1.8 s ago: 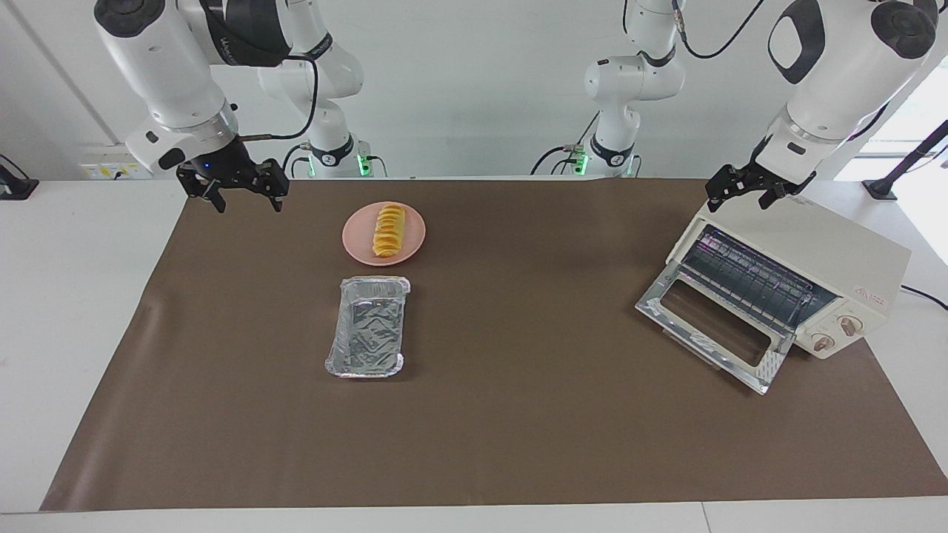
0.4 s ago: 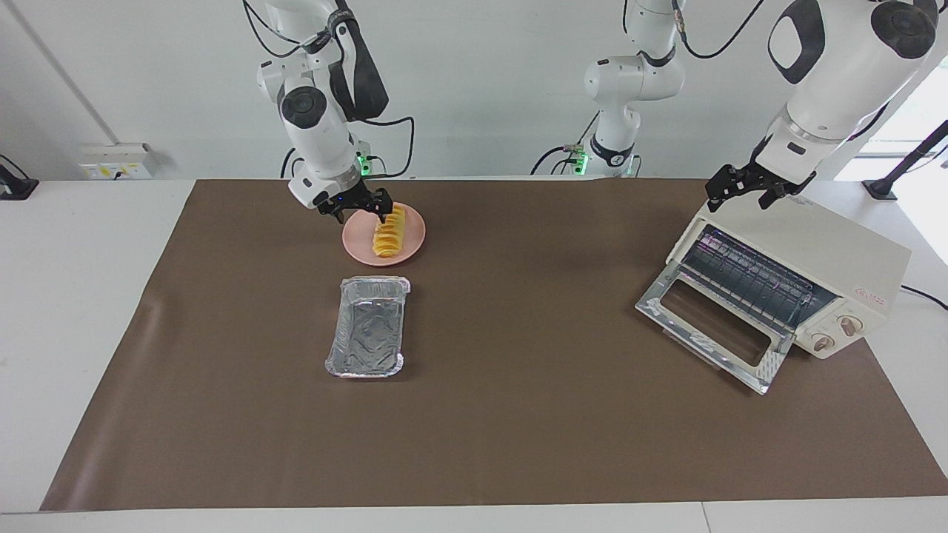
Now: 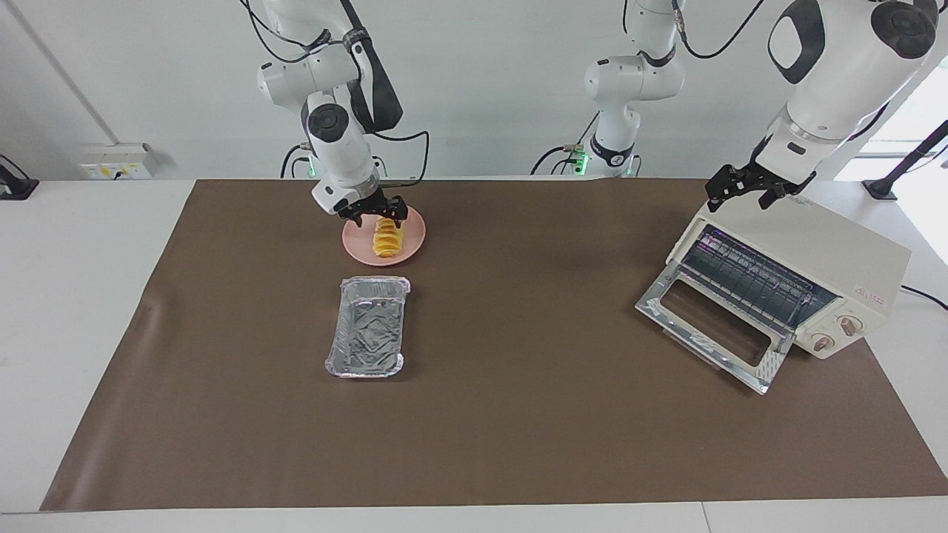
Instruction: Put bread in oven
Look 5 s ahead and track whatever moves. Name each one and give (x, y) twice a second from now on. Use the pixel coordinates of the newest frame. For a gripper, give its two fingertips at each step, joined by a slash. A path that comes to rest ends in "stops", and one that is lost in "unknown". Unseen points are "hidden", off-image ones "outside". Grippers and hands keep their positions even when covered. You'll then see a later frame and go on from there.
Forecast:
yellow ridged bread loaf: (390, 231) (388, 232) (388, 229) (362, 253) (369, 314) (376, 333) (373, 337) (373, 338) (375, 336) (375, 336) (402, 336)
aluminium foil tray: (369, 327) (369, 327) (369, 327) (369, 327) (369, 327) (369, 327) (369, 327) (369, 327) (369, 327) (369, 327) (400, 327)
robot's right gripper: (362, 225)/(397, 226) (372, 230)/(400, 231) (385, 227)/(390, 228) (355, 234)/(359, 234) (365, 315)/(369, 315) (372, 326)/(376, 326) (370, 330)/(380, 330) (329, 320)/(372, 319) (320, 324)/(360, 324) (334, 325)/(345, 325) (362, 327)/(363, 327)

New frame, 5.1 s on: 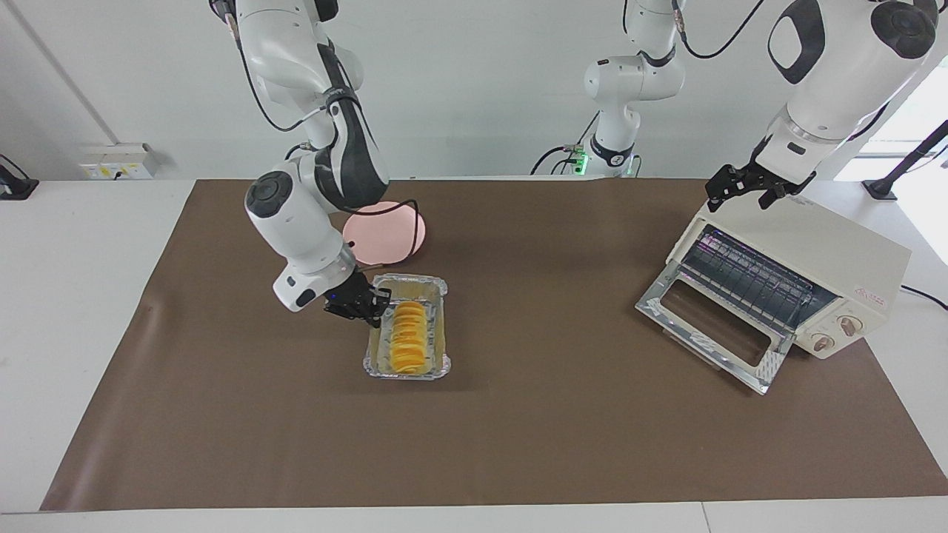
yellow ridged bread loaf: (409, 336) (511, 316) (550, 324) (571, 334) (567, 337) (566, 336) stops
aluminium foil tray: (407, 327) (516, 307) (556, 315) (576, 325) stops
robot's left gripper: (715, 208)/(762, 205) (715, 208)/(762, 205) (715, 208)/(762, 205) (715, 208)/(762, 205) (714, 209)/(762, 205) (667, 225)/(715, 227) (560, 300)/(605, 301) (522, 328)/(563, 327) (518, 329)/(550, 327) (534, 330)/(538, 330) (537, 329)/(538, 329)
robot's right gripper: (376, 324)/(377, 324) (478, 306)/(479, 306) (541, 308)/(542, 308) (538, 325)/(540, 325) (494, 324)/(526, 320) (398, 298)/(448, 291) (281, 258)/(332, 254) (236, 221)/(287, 218) (219, 228)/(271, 227) (222, 225)/(274, 225) (225, 222)/(277, 221)

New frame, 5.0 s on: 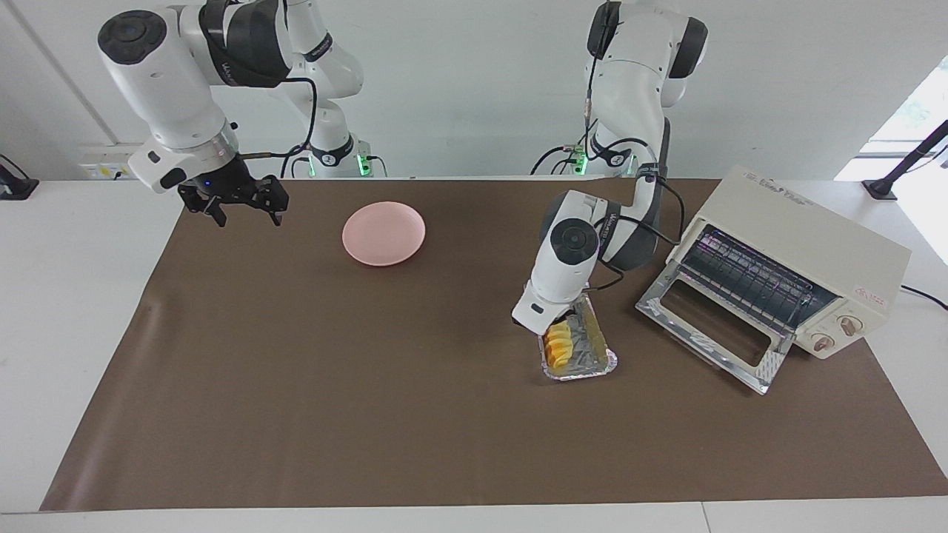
yellow ridged bread loaf: (558, 336) (607, 329) (708, 315) (730, 305) (741, 298) (744, 292) (751, 288) (757, 285) stops
aluminium foil tray: (569, 327) (610, 319) (701, 304) (729, 300) (743, 295) (745, 289) (752, 285) (758, 282) stops
robot's left gripper: (538, 329)/(538, 329) (574, 320)/(574, 320) (657, 313)/(658, 312) (700, 314)/(701, 314) (724, 313)/(724, 312) (721, 307)/(721, 307) (735, 300)/(735, 299) (736, 297)/(737, 297) (732, 301)/(740, 293) (726, 313)/(758, 285) (742, 293)/(786, 277)

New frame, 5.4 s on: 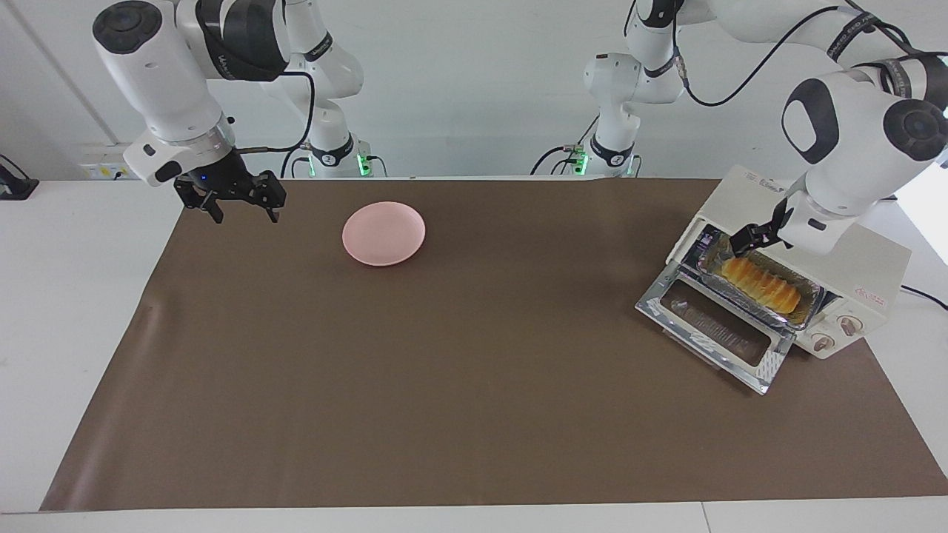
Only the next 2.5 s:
robot's left gripper: (739, 246)/(786, 238) (716, 205)/(764, 203) (725, 206)/(772, 204) (722, 207)/(770, 206) (720, 208)/(768, 207) (709, 206)/(759, 206)

